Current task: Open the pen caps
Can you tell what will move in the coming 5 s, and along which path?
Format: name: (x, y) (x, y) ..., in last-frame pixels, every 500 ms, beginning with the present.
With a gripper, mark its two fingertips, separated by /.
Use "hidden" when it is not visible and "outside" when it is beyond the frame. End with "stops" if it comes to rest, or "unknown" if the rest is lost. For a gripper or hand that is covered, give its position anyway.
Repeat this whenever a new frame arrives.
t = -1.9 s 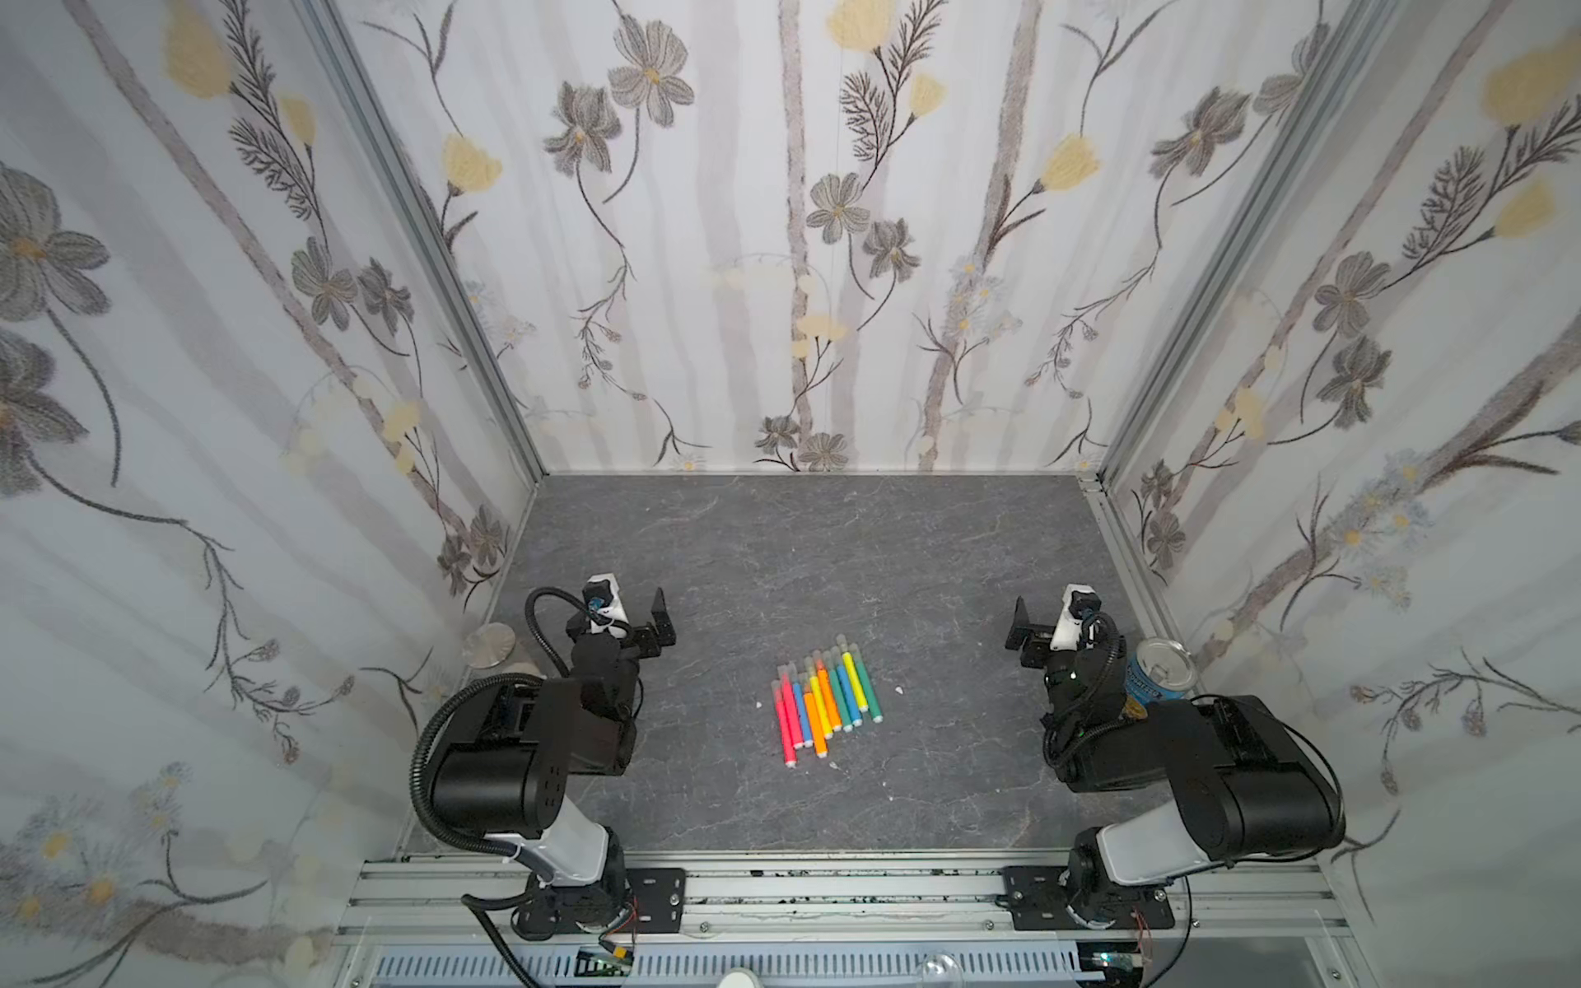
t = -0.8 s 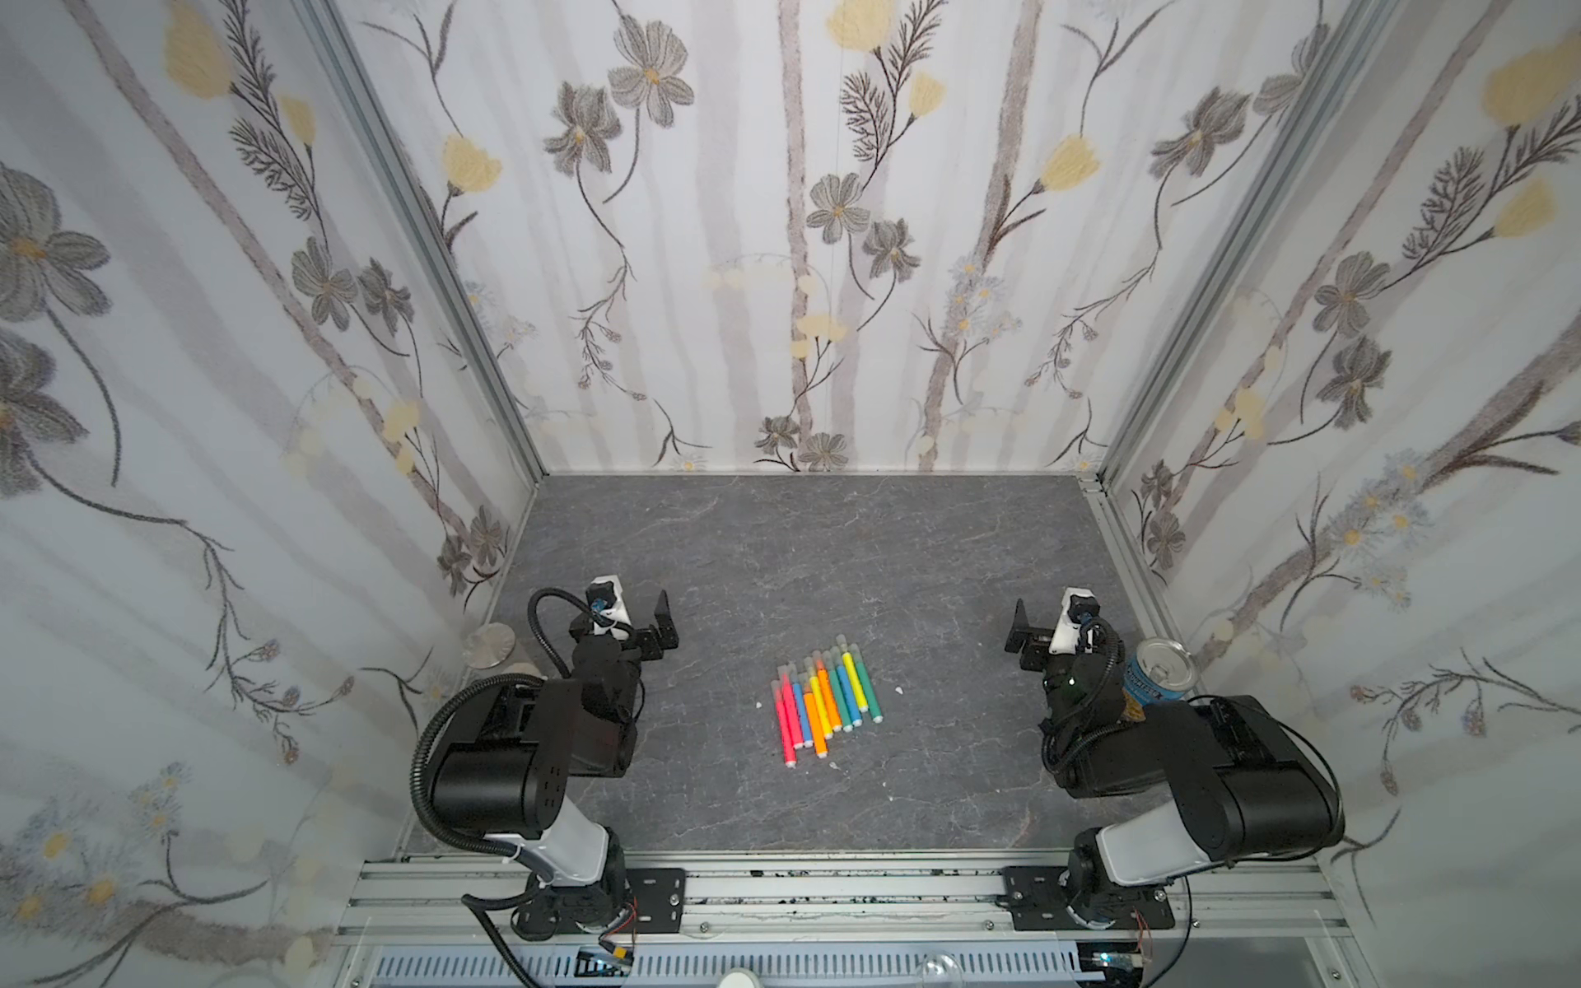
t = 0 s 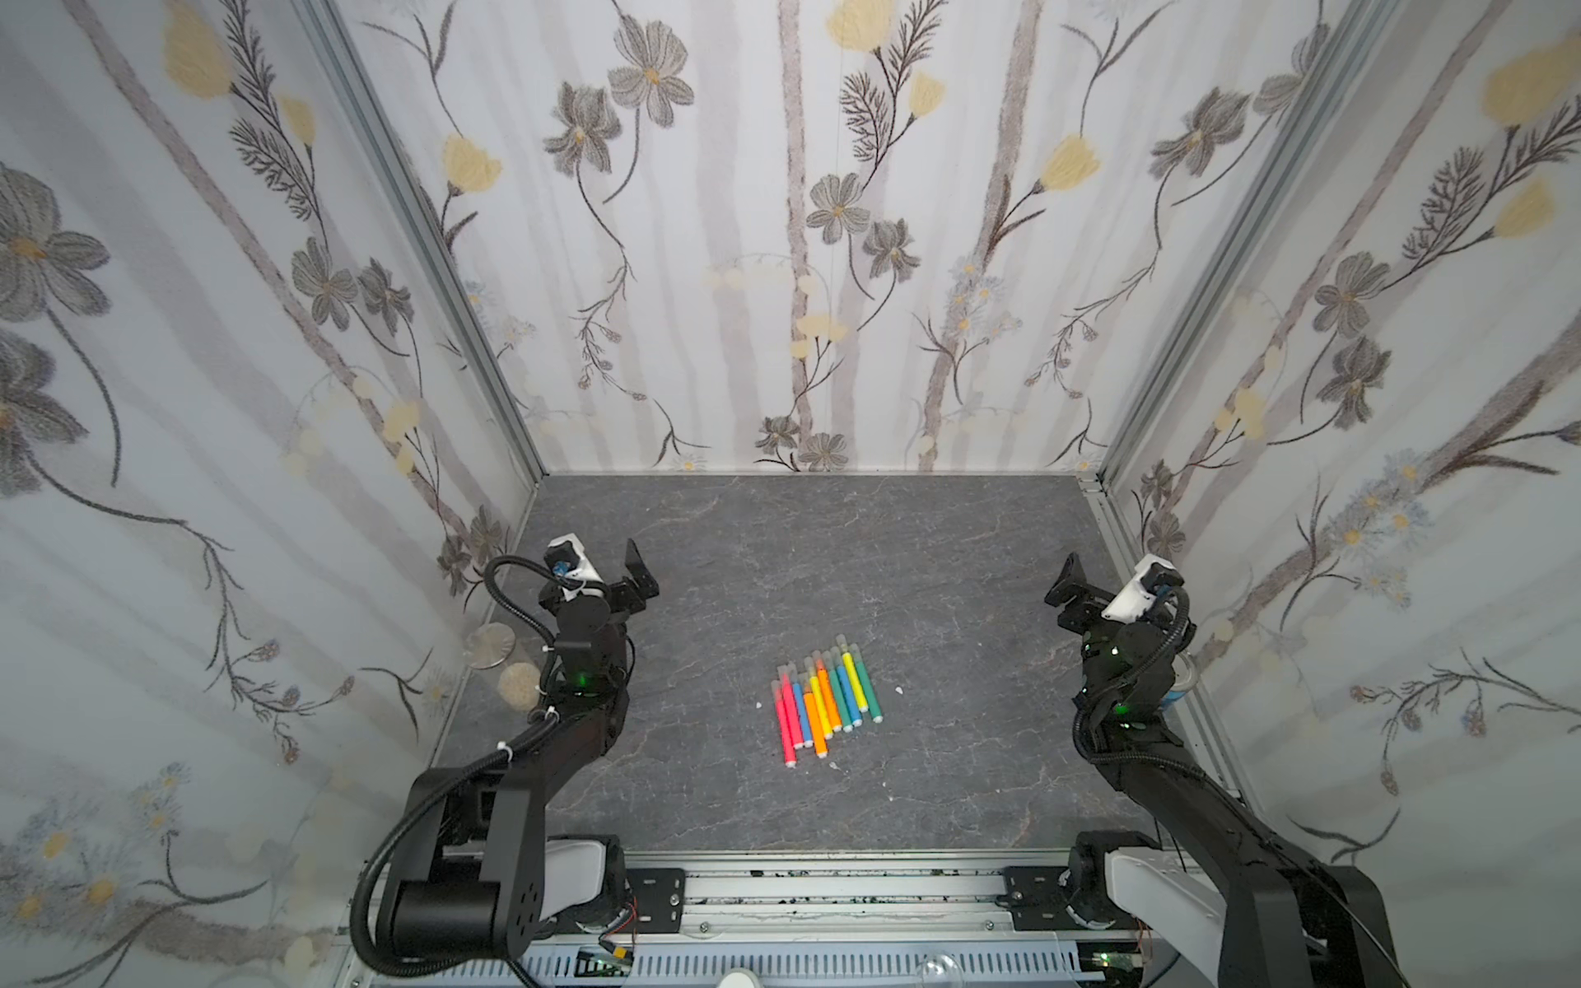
green highlighter pen: (867, 687) (867, 687) (867, 687) (867, 687) (871, 689) (891, 703) (907, 691) (913, 667) (910, 655) stops
clear cap of green pen: (855, 655) (855, 655) (855, 655) (855, 655) (858, 657) (875, 669) (889, 654) (897, 629) (896, 618) stops
left gripper: (581, 548)/(630, 536) (610, 566)/(647, 538) (650, 570)/(678, 556) (675, 574)/(697, 567) (686, 573)/(708, 570) (732, 561)/(753, 565) (806, 575)/(830, 588) (859, 586)/(887, 605) (876, 587)/(902, 604) (882, 590)/(904, 603) (903, 597)/(909, 603)
right gripper: (1075, 551)/(1119, 583) (956, 610)/(973, 617) (892, 637)/(907, 645) (856, 664)/(871, 668) (866, 687)/(878, 685) (884, 703)/(895, 700) (896, 684)/(908, 684) (899, 654)/(912, 658) (896, 640)/(909, 645) stops

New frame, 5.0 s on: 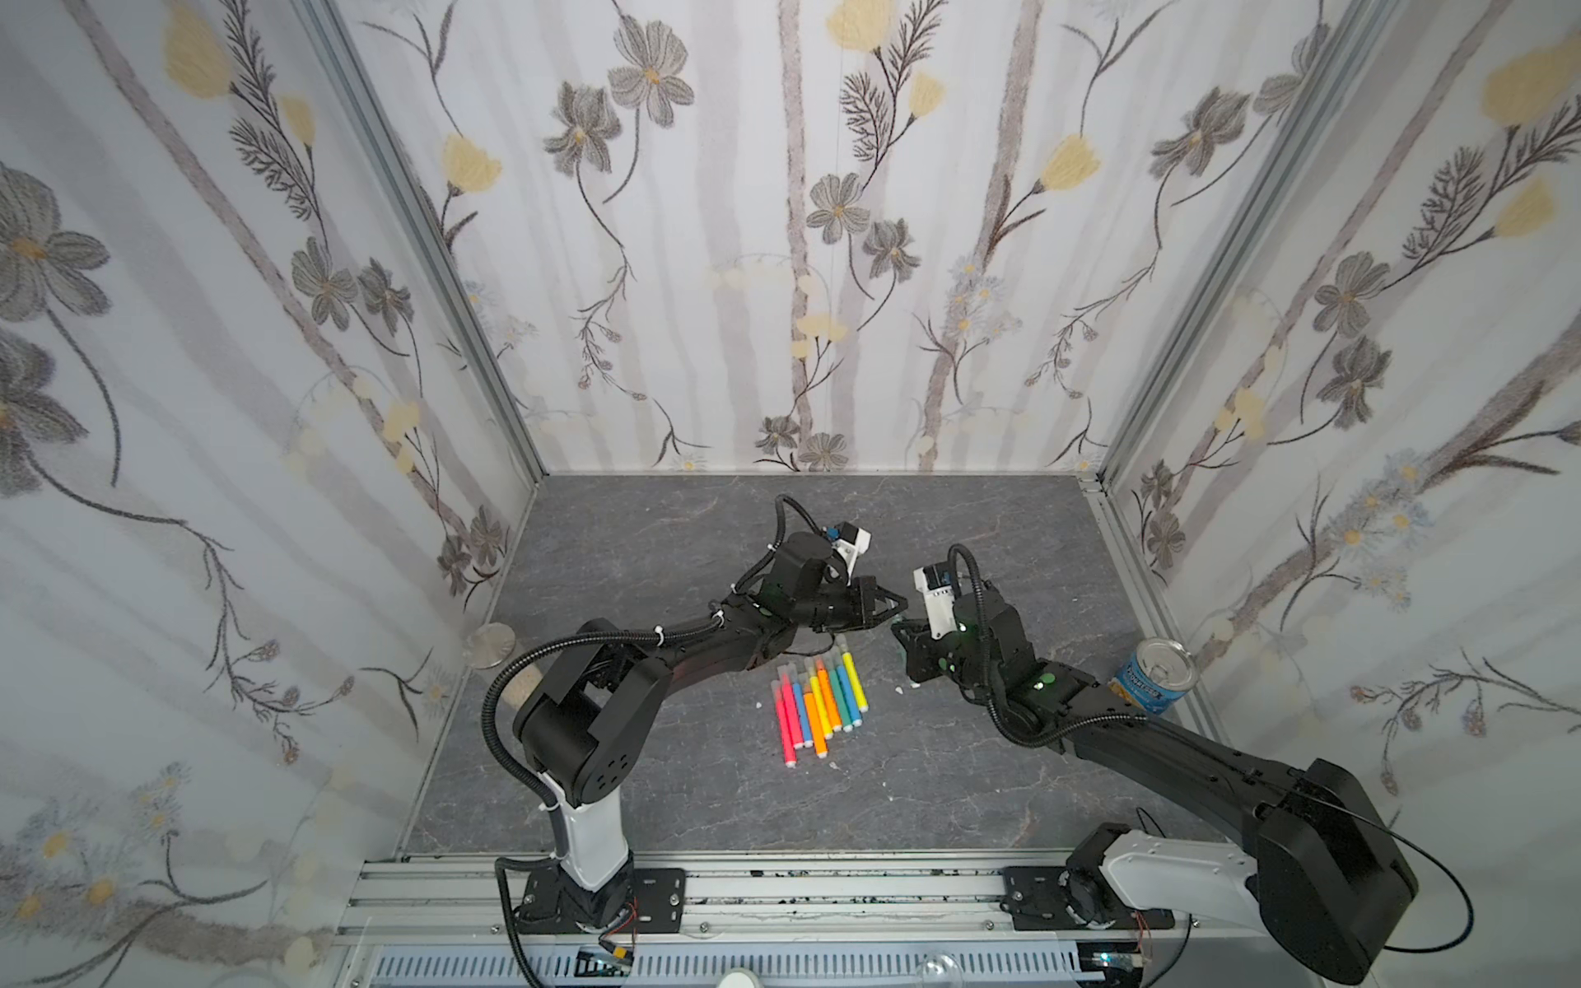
green highlighter pen: (907, 647) (902, 652) (899, 655) (901, 652) (899, 661) (914, 683) (919, 672) stops
clear cap of green pen: (894, 608) (889, 610) (884, 613) (886, 611) (870, 593) (843, 569) (816, 574) (807, 582) (802, 585) (797, 575) (788, 548)
left gripper: (904, 598)/(909, 603) (897, 598)/(902, 603) (892, 600)/(897, 605) (894, 598)/(899, 603) (871, 577)/(876, 582) (843, 558)/(849, 563) (816, 564)/(821, 569) (807, 573)/(812, 578) (802, 578)/(807, 583) (797, 566)/(802, 571) (788, 538)/(793, 543)
right gripper: (894, 630)/(907, 637) (892, 650)/(904, 650) (884, 652)/(899, 652) (886, 650)/(901, 650) (889, 664)/(904, 662) (902, 688)/(917, 686) (911, 685)/(923, 683) (910, 680)/(922, 677) (909, 678)/(923, 675) (910, 667)/(927, 666) (917, 652)/(937, 655)

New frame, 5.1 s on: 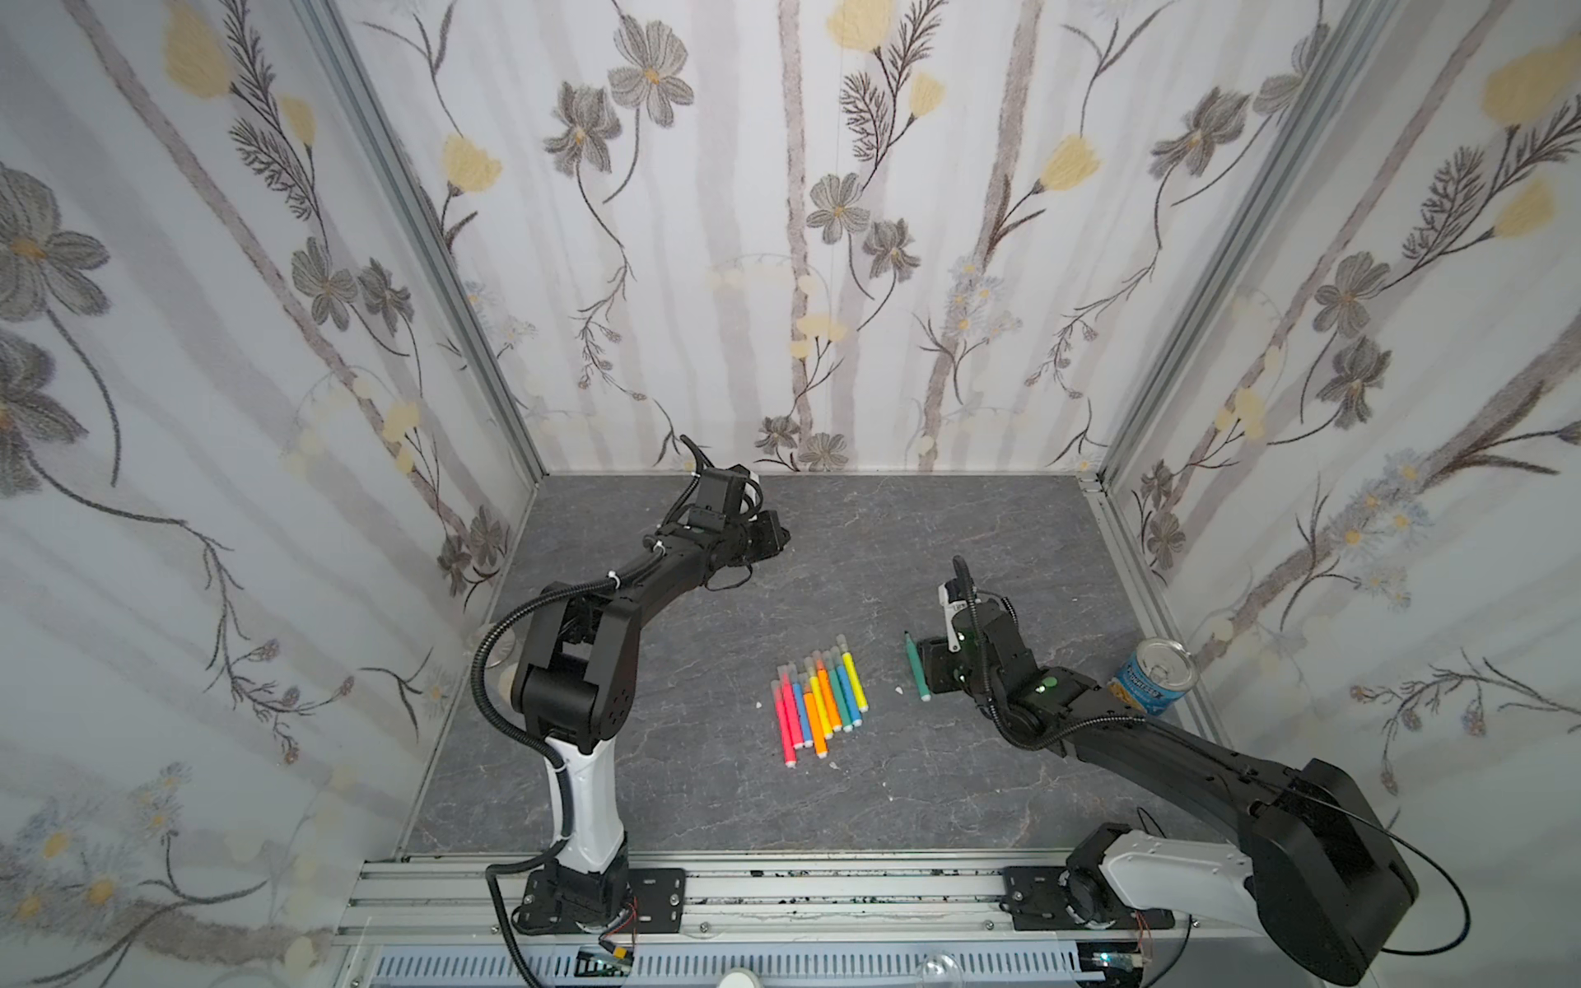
left gripper: (786, 531)/(790, 536) (771, 524)/(775, 529) (768, 531)/(773, 536) (763, 541)/(769, 546) (759, 529)/(772, 537) (755, 514)/(781, 522) (750, 510)/(790, 516) (743, 521)/(782, 524) stops
right gripper: (919, 652)/(939, 655) (914, 662)/(933, 665) (909, 669)/(929, 669) (903, 674)/(923, 674) (891, 666)/(911, 668) (876, 661)/(896, 663) (862, 667)/(881, 668) (853, 680)/(872, 679) stops

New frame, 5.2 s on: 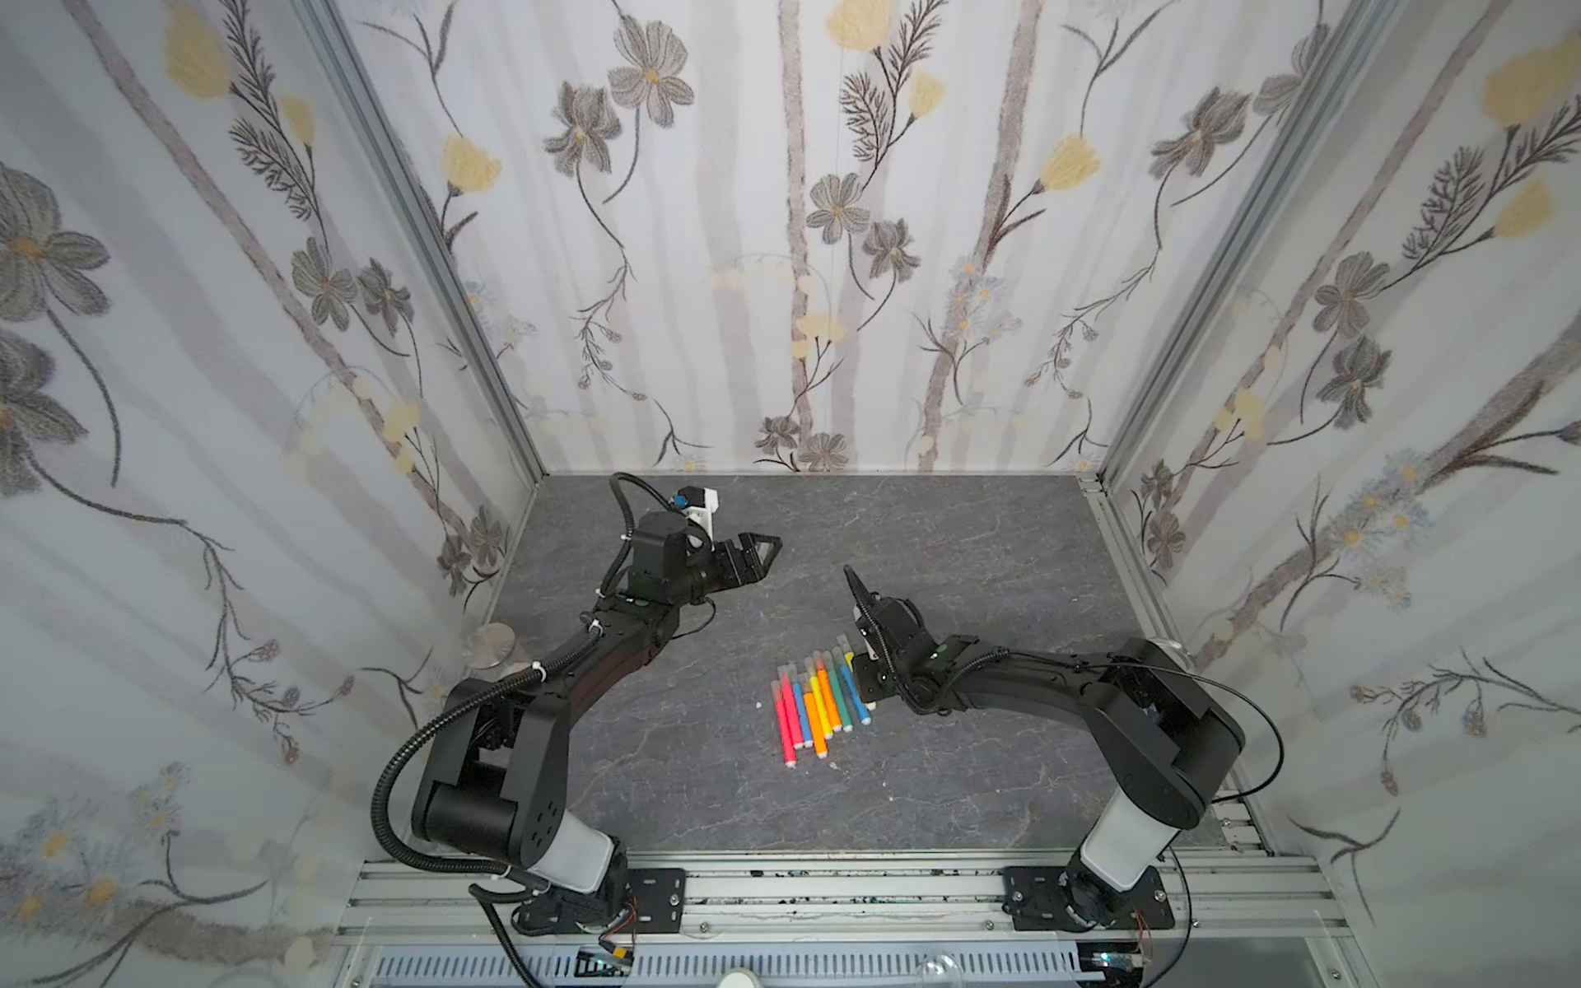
yellow highlighter pen: (860, 679) (863, 675) (872, 664) (882, 651) (894, 632) stops
clear cap of yellow pen: (842, 645) (851, 641) (858, 628) (867, 614) (877, 595) stops
left gripper: (746, 534)/(783, 538) (749, 535)/(786, 543) (773, 546)/(805, 559) (799, 558)/(828, 576) (834, 568)/(864, 588) (853, 569)/(883, 588) (874, 580)/(887, 589) stops
right gripper: (855, 682)/(872, 679) (861, 683)/(871, 680) (868, 670)/(879, 668) (877, 656)/(889, 654) (889, 639)/(898, 637) (886, 637)/(896, 635) (883, 636)/(893, 633) (881, 633)/(892, 632) stops

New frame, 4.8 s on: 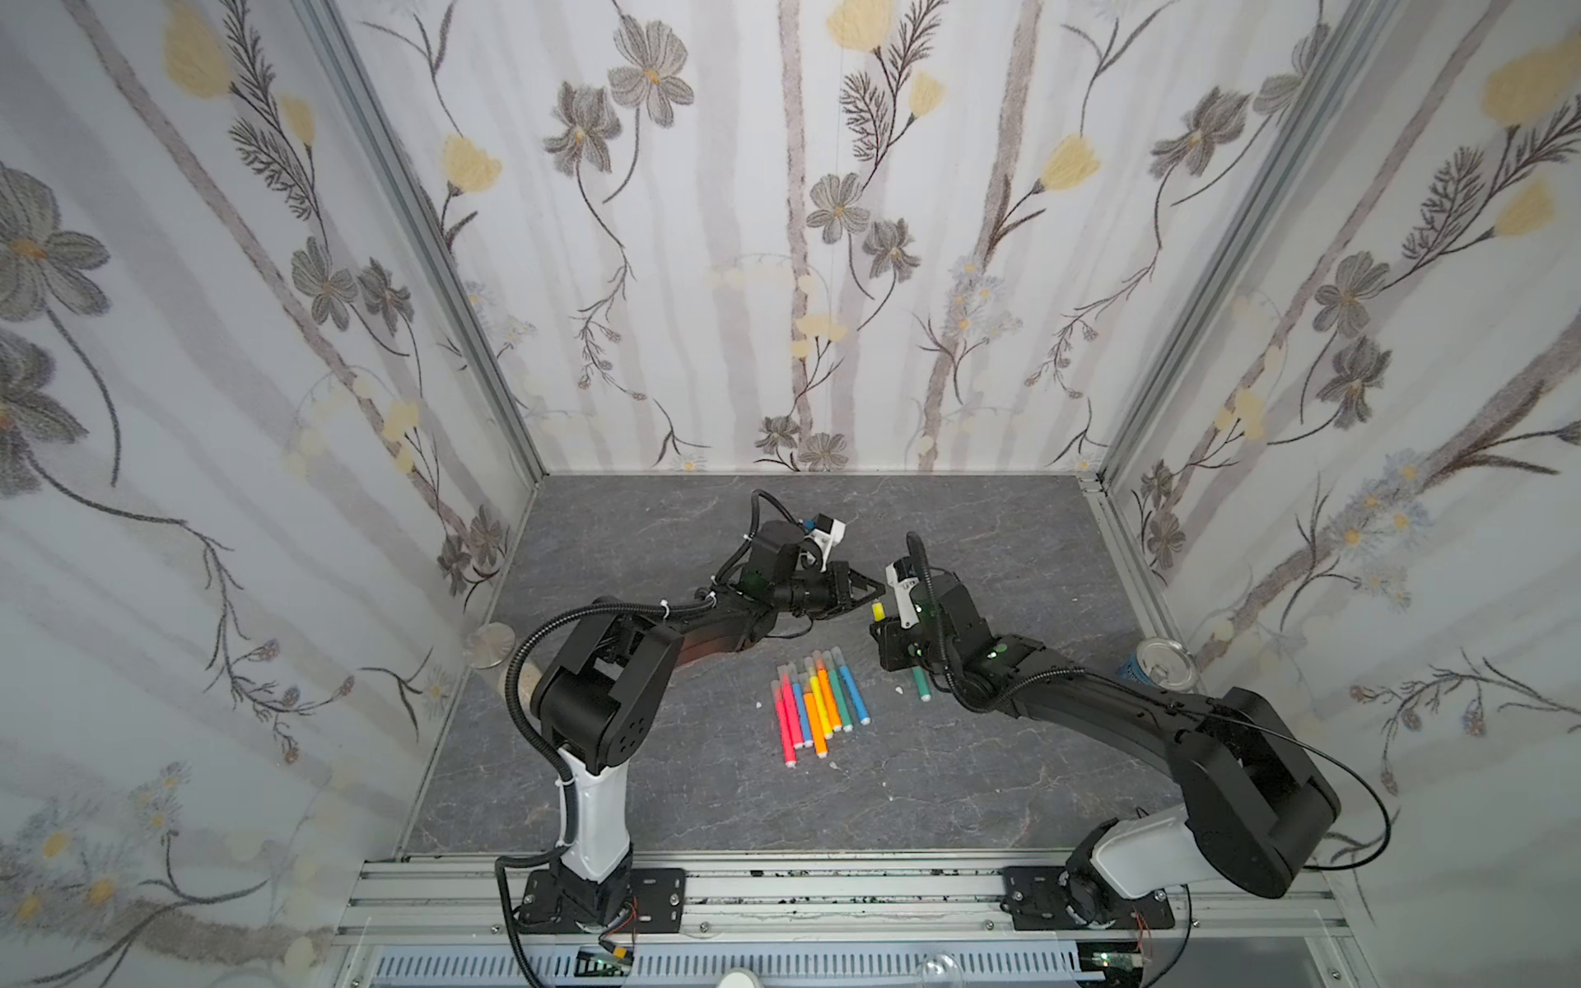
yellow highlighter pen: (884, 627) (881, 640) (890, 656) (900, 670) (891, 640) (886, 636) (884, 634) (884, 633) (888, 646) (897, 664) (899, 670)
clear cap of yellow pen: (874, 590) (867, 603) (870, 618) (878, 633) (870, 603) (867, 600) (867, 598) (867, 596) (854, 594) (816, 576) (780, 571)
left gripper: (880, 585)/(884, 590) (870, 590)/(875, 595) (858, 580)/(863, 586) (833, 550)/(847, 559) (823, 550)/(865, 566) (842, 559)/(882, 576) (862, 575)/(886, 588) (880, 587)/(885, 594) (866, 586)/(871, 591) (823, 567)/(827, 572) (785, 562)/(790, 567)
right gripper: (872, 630)/(887, 630) (869, 640)/(883, 640) (877, 656)/(892, 655) (887, 671)/(902, 668) (879, 642)/(894, 640) (874, 636)/(888, 636) (872, 633)/(887, 634) (872, 631)/(887, 633) (877, 646)/(892, 647) (887, 669)/(902, 667) (891, 676)/(904, 674)

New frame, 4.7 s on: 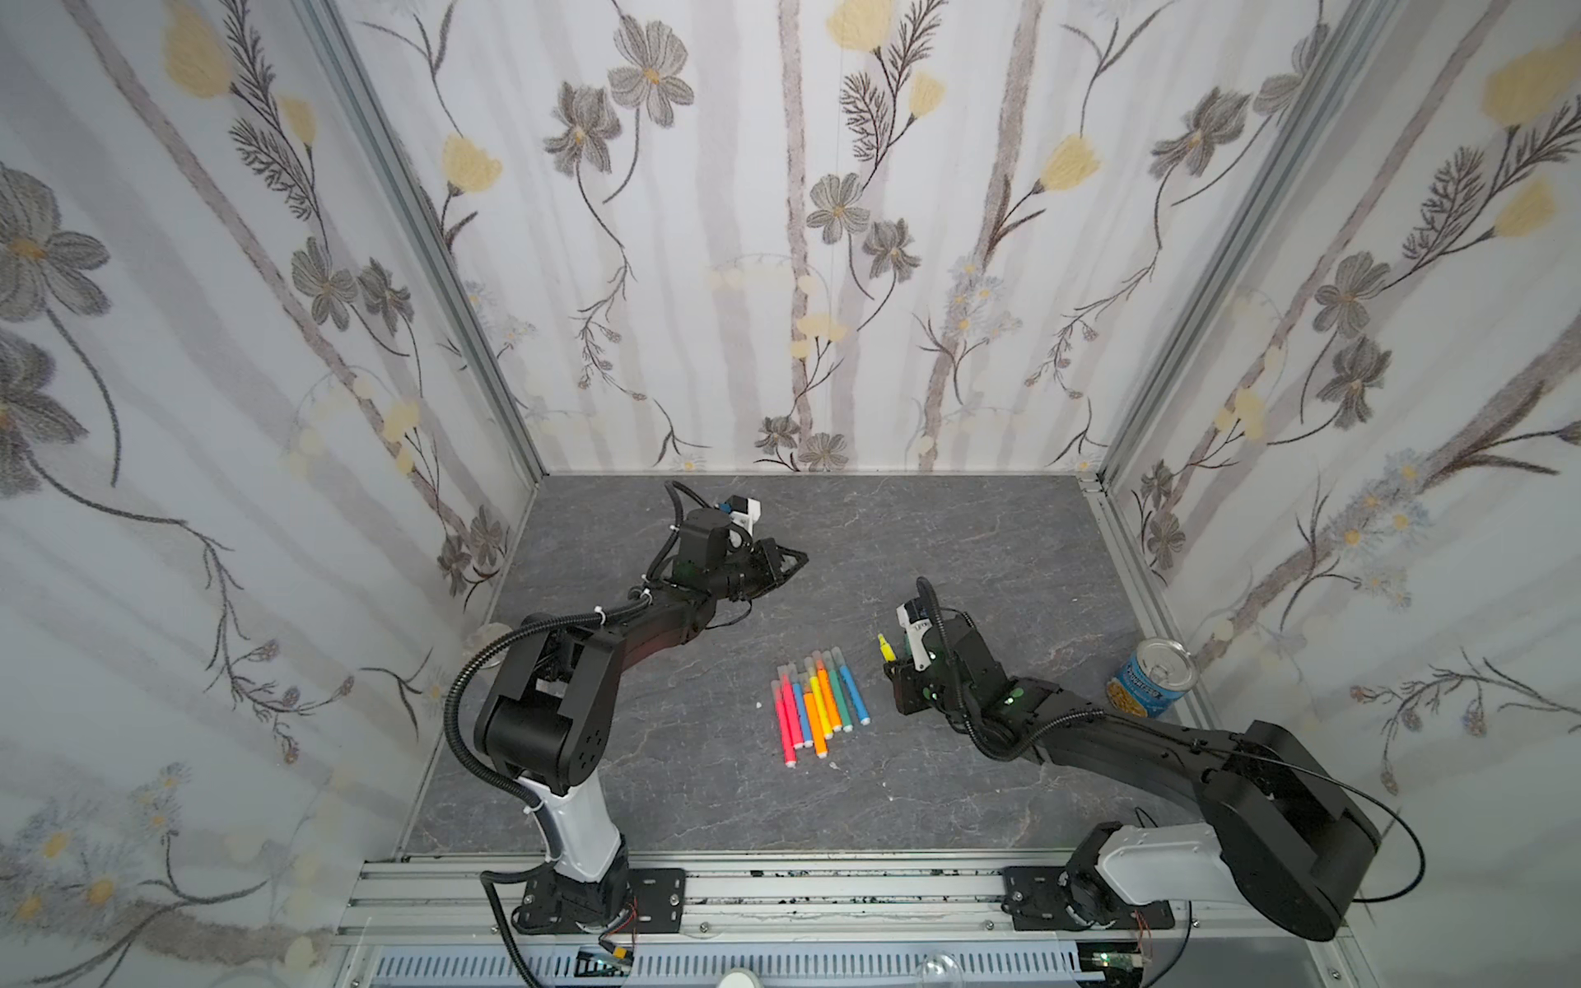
clear cap of yellow pen: (798, 563) (768, 576) (758, 583) (757, 587) (756, 590) (758, 590) (758, 583) (755, 560) stops
left gripper: (803, 553)/(808, 558) (773, 568)/(778, 573) (763, 576)/(768, 580) (762, 580)/(767, 585) (761, 583)/(766, 588) (761, 583)/(766, 588) (762, 576)/(767, 580) (757, 551)/(762, 556) stops

